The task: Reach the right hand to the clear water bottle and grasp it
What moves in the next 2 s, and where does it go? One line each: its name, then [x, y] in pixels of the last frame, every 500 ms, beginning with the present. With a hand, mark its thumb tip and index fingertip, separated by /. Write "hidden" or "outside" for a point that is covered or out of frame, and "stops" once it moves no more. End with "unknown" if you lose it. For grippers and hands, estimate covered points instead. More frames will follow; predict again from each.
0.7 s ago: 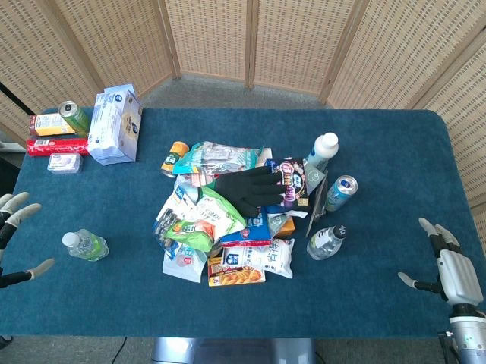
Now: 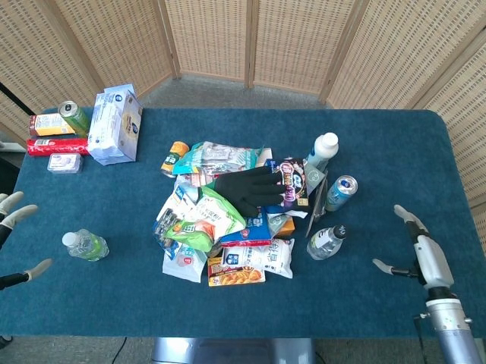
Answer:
clear water bottle with black cap: [325, 243] [325, 243] [325, 243] [327, 246] [341, 234]
right robot hand: [374, 261]/[396, 207] [334, 267]/[352, 213] [316, 263]/[335, 213] [317, 256]/[328, 227] [330, 244]/[340, 217]

